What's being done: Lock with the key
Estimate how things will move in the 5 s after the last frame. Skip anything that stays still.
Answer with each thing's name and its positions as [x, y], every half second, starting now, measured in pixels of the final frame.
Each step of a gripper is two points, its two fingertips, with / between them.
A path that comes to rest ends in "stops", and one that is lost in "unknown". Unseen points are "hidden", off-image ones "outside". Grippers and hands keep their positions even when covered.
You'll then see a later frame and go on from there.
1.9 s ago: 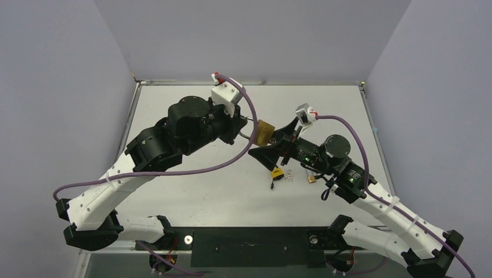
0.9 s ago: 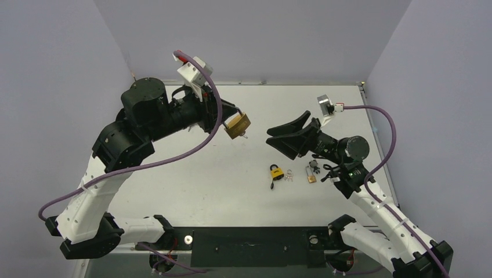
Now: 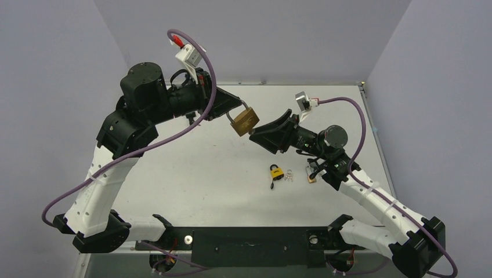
large brass padlock: [243, 119] [241, 118] [239, 118] [239, 118] [225, 101] [228, 126] [238, 155] [246, 178] stops
small silver key: [251, 133] [250, 134] [249, 133] [250, 133] [249, 146] [262, 147] [265, 151] [265, 155] [264, 157] [258, 159] [246, 162]
robot's left gripper: [239, 99]/[241, 100] [238, 97]/[240, 98] [234, 96]/[235, 97] [230, 95]/[231, 96] [216, 80]/[217, 81] [222, 104]/[223, 104] [243, 154]/[244, 154] [249, 163]/[250, 162] [249, 158]/[251, 157] [238, 158]/[247, 157] [211, 131]/[221, 128]
robot's right gripper: [250, 136]/[252, 130] [249, 133]/[249, 131] [247, 134]/[248, 132] [251, 136]/[251, 135] [252, 150]/[253, 149] [264, 152]/[265, 151] [269, 158]/[270, 158] [266, 160]/[267, 160] [266, 161]/[267, 161] [262, 166]/[264, 166] [246, 165]/[247, 164]

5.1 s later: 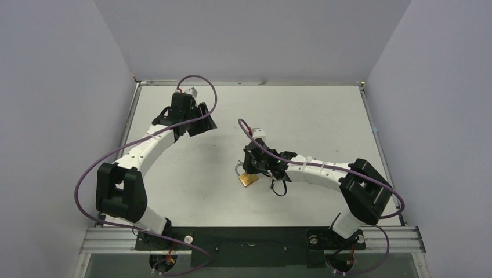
orange padlock: hidden hidden [189, 112] [189, 112] [190, 112] [192, 113] [197, 120] [214, 120] [233, 116] [246, 119] [248, 117]
bunch of black-headed keys: hidden hidden [192, 123] [192, 123] [192, 123] [194, 124] [200, 131] [217, 132] [235, 132] [246, 134] [248, 133]
robot's left gripper: [205, 131]/[216, 127] [194, 130]/[204, 124] [183, 118]/[193, 112] [183, 112]/[195, 106] [184, 115]/[197, 109] [188, 115]/[194, 111] [194, 129]/[201, 124] [208, 118]/[213, 111] [232, 118]/[237, 110] [241, 118]/[246, 110] [244, 118]/[248, 110]
robot's right gripper: [244, 166]/[246, 166] [239, 166]/[246, 165] [241, 155]/[256, 154] [250, 146]/[266, 146] [250, 144]/[266, 143] [249, 140]/[264, 140] [245, 139]/[260, 139] [235, 134]/[250, 133] [236, 122]/[252, 121] [242, 119]/[257, 118] [242, 118]/[254, 118]

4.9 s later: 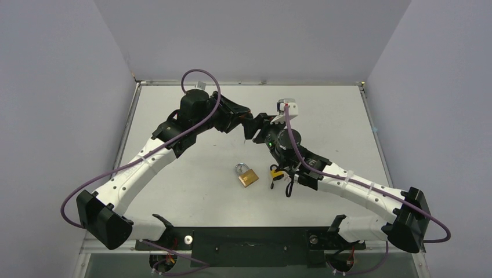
orange padlock: [248, 118] [248, 116] [251, 116] [254, 116] [256, 116] [249, 128] [244, 138] [247, 138] [247, 138] [247, 137] [250, 127]
bunch of black-headed keys: [248, 134] [249, 132] [250, 132] hidden hidden hidden [262, 150] [263, 153] [263, 151] [264, 149] [265, 135]
robot's left gripper: [244, 118]/[248, 110] [244, 118]/[249, 109] [244, 115]/[250, 108] [244, 114]/[250, 108] [229, 105]/[235, 101] [229, 124]/[236, 122] [226, 126]/[229, 136] [231, 131]/[231, 140] [232, 133]/[232, 140] [233, 136]/[233, 140] [236, 128]/[237, 130]
robot's right gripper: [244, 118]/[256, 118] [243, 116]/[249, 116] [244, 114]/[249, 114] [265, 108]/[270, 108] [257, 117]/[262, 116] [249, 135]/[252, 131] [246, 141]/[247, 138] [252, 142]/[252, 137] [251, 142]/[251, 138] [251, 141]/[252, 136] [249, 135]/[257, 122]

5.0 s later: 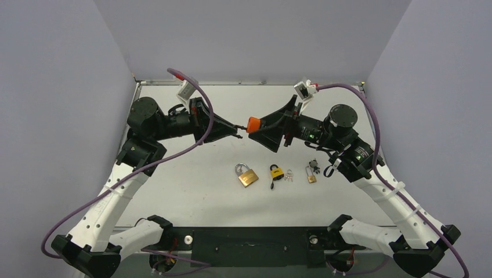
orange padlock: [250, 126] [246, 120] [245, 112] [245, 111] [245, 112] [245, 113] [243, 120] [243, 128] [243, 131] stops
bunch of black-headed keys: [265, 134] [259, 130] [264, 121] [265, 125] [265, 126] [268, 127] [267, 133] [268, 139] [268, 142] stops
robot's left gripper: [237, 127]/[237, 129] [234, 117]/[234, 118] [230, 107]/[230, 108] [230, 106]/[230, 108] [230, 107]/[230, 108] [230, 107]/[231, 108] [227, 118]/[229, 124] [226, 127]/[228, 134] [226, 128]/[227, 135] [228, 129]/[228, 132] [228, 131]/[229, 133]
robot's right gripper: [249, 134]/[258, 120] [258, 121]/[270, 107] [252, 120]/[255, 103] [254, 117]/[254, 105] [248, 118]/[248, 109] [247, 117]/[248, 111] [246, 123]/[246, 118] [248, 133]/[246, 128] [247, 136]/[246, 130] stops

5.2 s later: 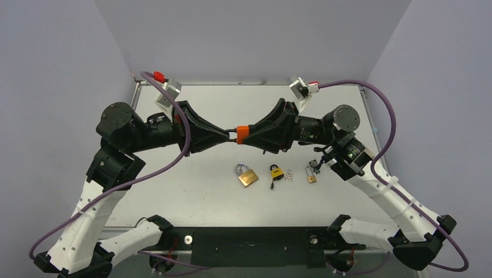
orange padlock: [241, 135] [241, 136] [241, 133] [241, 129] [239, 127] [239, 126] [239, 127] [239, 126] [237, 125] [231, 122] [223, 116]
bunch of black-headed keys: [264, 144] [264, 145] [263, 143] [261, 139] [253, 135] [249, 134] [254, 136] [258, 133] [256, 134] [258, 136] [261, 134]
robot's left gripper: [231, 134]/[231, 136] [234, 135]/[234, 137] [237, 135]/[237, 137] [233, 123]/[234, 125] [223, 116]/[224, 117] [226, 124]/[227, 125] [226, 122]/[227, 123] [227, 122]/[227, 123] [224, 119]/[225, 121] [216, 116]/[217, 117] [212, 112]/[213, 112]
robot's right gripper: [242, 140]/[241, 134] [240, 140]/[240, 134] [241, 139]/[240, 133] [239, 139]/[240, 126] [257, 133]/[259, 119] [257, 126]/[258, 114] [256, 126]/[256, 119] [252, 129]/[252, 125] [251, 129]/[251, 127] [254, 129]/[254, 128] [258, 130]/[258, 128]

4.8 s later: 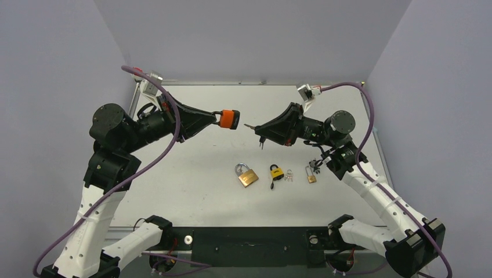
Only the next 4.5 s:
orange padlock: [227, 119] [219, 116] [214, 159] [214, 179] [214, 176] [209, 175] stops
bunch of black-headed keys: [260, 134] [261, 135] [242, 150] [226, 163] [220, 164] [223, 164] [223, 162] [221, 166] [216, 164] [215, 162]
robot's left gripper: [214, 115]/[215, 116] [209, 111]/[210, 111] [205, 163]/[207, 162] [208, 177]/[209, 176] [206, 174]/[208, 173] [199, 176]/[202, 175] [194, 171]/[200, 167] [190, 157]/[198, 153] [190, 156]/[201, 150] [190, 151]/[202, 145]
robot's right gripper: [256, 130]/[256, 129] [259, 129]/[260, 128] [240, 143]/[241, 142] [223, 161]/[224, 160] [217, 161]/[219, 161] [218, 160]/[220, 160] [217, 159]/[219, 159] [216, 164]/[218, 164] [207, 161]/[216, 158] [209, 156]/[224, 151]

